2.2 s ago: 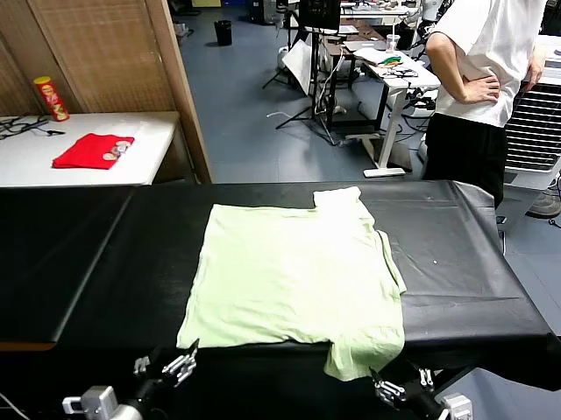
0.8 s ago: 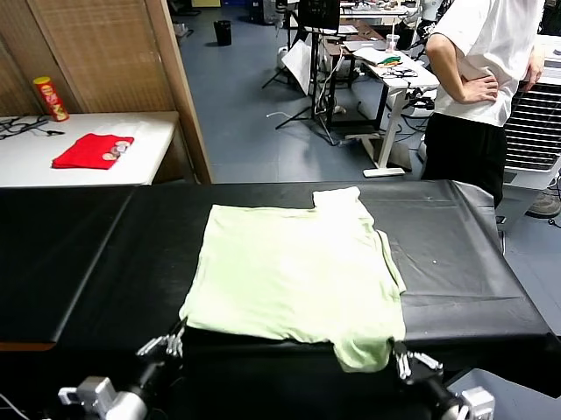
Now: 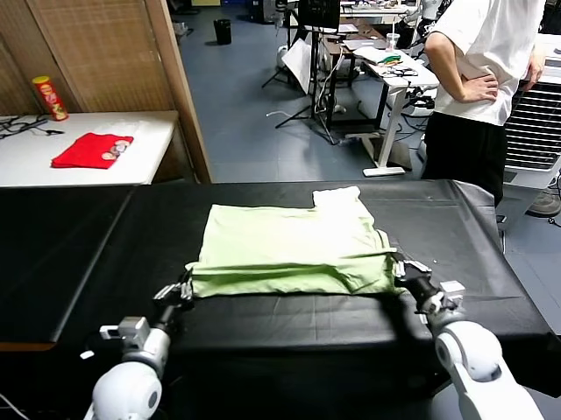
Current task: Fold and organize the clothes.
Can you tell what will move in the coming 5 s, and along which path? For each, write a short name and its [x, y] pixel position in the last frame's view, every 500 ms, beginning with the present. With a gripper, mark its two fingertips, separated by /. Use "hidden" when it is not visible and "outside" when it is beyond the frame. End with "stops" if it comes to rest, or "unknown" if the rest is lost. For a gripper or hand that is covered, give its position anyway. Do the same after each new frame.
light green shirt: [298, 247] [298, 248] [298, 249] [295, 252] [292, 266] [290, 280] [289, 282] [289, 282] [289, 282] [289, 282] [288, 286]
robot's left gripper: [194, 270]/[197, 270] [178, 277]/[209, 277] [187, 287]/[211, 286] [198, 292]/[200, 292] [186, 309]/[189, 309] [164, 334]/[186, 334] [160, 285]/[195, 283] [177, 241]/[206, 239] [188, 238]/[213, 234] [202, 237]/[208, 236] [196, 232]/[198, 232]
robot's right gripper: [383, 250]/[379, 251] [403, 270]/[372, 277] [396, 285]/[374, 290] [391, 297]/[388, 298] [398, 318]/[395, 319] [415, 316]/[387, 324] [414, 232]/[381, 237] [377, 210]/[350, 214] [365, 213]/[340, 215] [349, 217]/[345, 217] [351, 210]/[349, 211]

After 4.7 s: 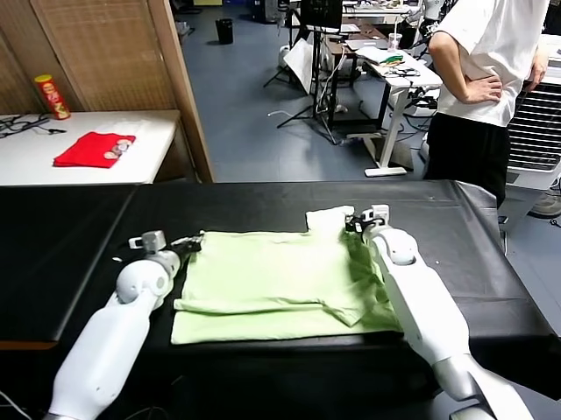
light green shirt: [289, 282] [287, 290] [285, 297] [282, 305] [282, 305] [282, 305] [283, 303] [283, 292] [283, 292] [286, 292] [279, 291]
robot's left gripper: [205, 238]/[207, 238] [190, 232]/[193, 232] [177, 260]/[180, 260] [170, 297]/[179, 298] [153, 287]/[185, 287] [167, 288]/[192, 286] [182, 283]/[185, 283] [183, 261]/[191, 262] [164, 272]/[195, 270] [183, 291]/[201, 289] [184, 284]/[188, 284]
robot's right gripper: [347, 215]/[345, 215] [361, 214]/[358, 215] [370, 258]/[367, 259] [376, 274]/[364, 279] [389, 242]/[359, 250] [366, 252]/[346, 257] [371, 253]/[368, 253] [371, 251]/[361, 253] [393, 246]/[361, 252] [390, 242]/[358, 249] [391, 241]/[359, 248]

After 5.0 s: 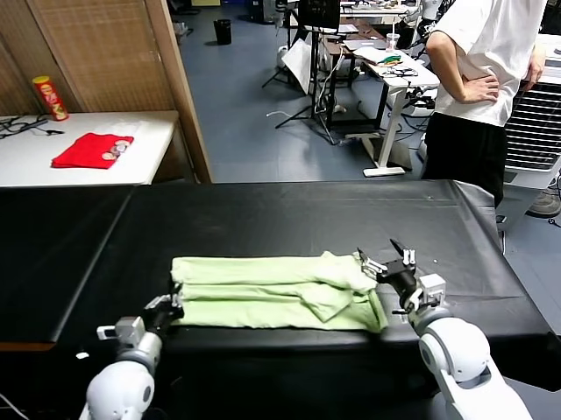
light green shirt: [279, 291] [269, 289] [262, 287] [268, 288] [275, 289] [279, 290] [278, 290] [277, 290] [277, 290] [279, 289] [257, 289]
robot's left gripper: [184, 284]/[188, 284] [141, 269]/[145, 269] [249, 271]/[252, 271] [302, 268]/[305, 268] [294, 274]/[320, 271] [202, 261]/[235, 261] [187, 270]/[221, 270] [188, 272]/[221, 271] [217, 282]/[241, 272] [237, 282]/[248, 274] [224, 281]/[227, 280]
robot's right gripper: [391, 241]/[359, 248] [390, 246]/[358, 253] [409, 254]/[375, 260] [407, 258]/[374, 264] [375, 255]/[345, 264] [307, 246]/[277, 260] [309, 255]/[283, 278] [381, 272]/[351, 288] [378, 266]/[345, 278] stops

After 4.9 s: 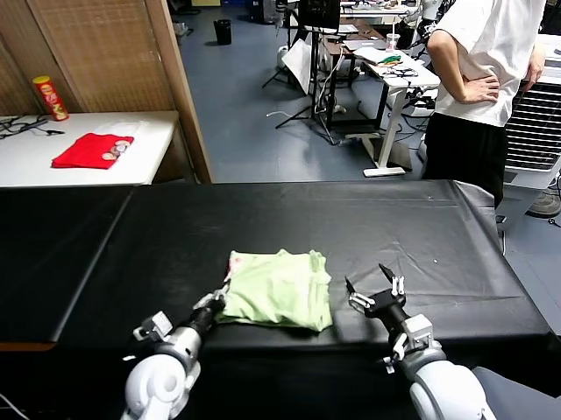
light green shirt: [276, 290] [181, 284] [187, 288] [193, 292] [194, 292] [193, 292] [239, 271] [256, 265] [263, 264] [270, 264] [271, 263]
robot's left gripper: [234, 282]/[236, 281] [143, 264]/[146, 264] [120, 235]/[124, 236] [243, 280]/[260, 283] [224, 279]/[260, 288] [206, 281]/[243, 289] [197, 283]/[235, 290] [187, 290]/[224, 294] [167, 310]/[205, 313] [144, 342]/[184, 341] [135, 346]/[176, 344]
robot's right gripper: [379, 266]/[345, 278] [373, 264]/[339, 276] [375, 268]/[342, 280] [356, 278]/[325, 288] [281, 280]/[254, 284] [252, 273]/[238, 273] [274, 241]/[272, 243] [352, 229]/[331, 248] [402, 277]/[365, 289] [408, 325]/[368, 330] [405, 338]/[365, 342]

